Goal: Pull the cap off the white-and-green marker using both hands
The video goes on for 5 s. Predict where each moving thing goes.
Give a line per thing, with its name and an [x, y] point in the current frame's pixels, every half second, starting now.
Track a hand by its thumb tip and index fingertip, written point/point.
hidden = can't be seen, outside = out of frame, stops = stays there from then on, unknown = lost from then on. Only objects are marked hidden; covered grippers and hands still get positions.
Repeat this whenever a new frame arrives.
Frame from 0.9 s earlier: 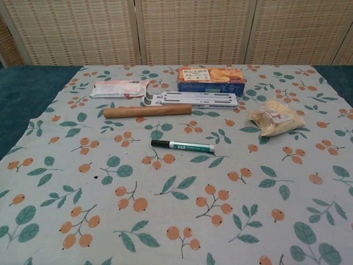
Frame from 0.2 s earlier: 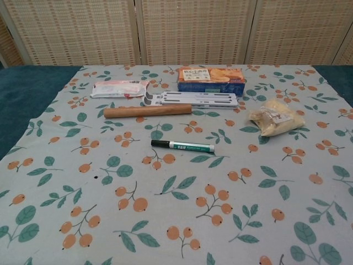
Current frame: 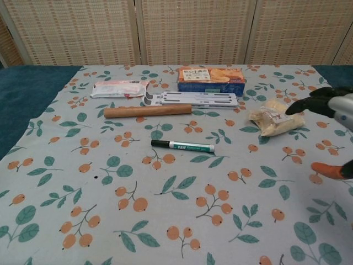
white-and-green marker: [189, 147] [189, 147] [189, 147] [189, 148] [188, 152] [187, 150] [183, 142] [179, 137] [175, 138] [169, 142] [162, 146]
black marker cap: [161, 144] [161, 144] [161, 144] [160, 145] [159, 151] [158, 147] [151, 140] [145, 134] [141, 135] [135, 137] [129, 141]
left robot hand: outside outside outside outside outside outside outside [58, 152]/[82, 114] [103, 150]/[118, 121] [115, 148]/[123, 129] [123, 148]/[129, 136]
right robot hand: [313, 166]/[287, 113] [222, 150]/[213, 124] [204, 150]/[198, 134] [199, 155]/[195, 141] [197, 158]/[194, 147] [196, 157]/[193, 146] [192, 148]/[190, 138] [190, 144]/[187, 133] [185, 146]/[182, 135] [179, 150]/[176, 138] [172, 154]/[170, 143]

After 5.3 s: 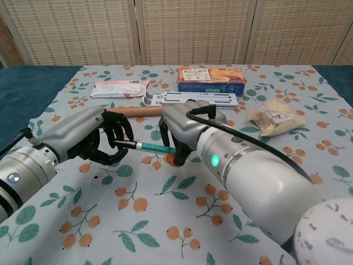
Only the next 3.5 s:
white-and-green marker: [158, 149] [158, 149] [158, 151] [160, 149] [164, 142] [178, 139] [193, 147] [193, 156]
black marker cap: [125, 144] [125, 145] [125, 146] [127, 140] [127, 134] [118, 133] [116, 140] [132, 146]
left robot hand: [126, 150]/[132, 139] [124, 151]/[131, 138] [126, 151]/[130, 141] [128, 145]/[130, 136] [128, 139]/[128, 130] [119, 139]/[119, 130] [108, 145]/[112, 127] [101, 148]/[113, 106]
right robot hand: [169, 158]/[167, 146] [168, 158]/[167, 147] [168, 160]/[167, 149] [169, 159]/[168, 147] [174, 153]/[173, 141] [190, 148]/[189, 137] [208, 156]/[200, 135] [215, 167]/[192, 120]

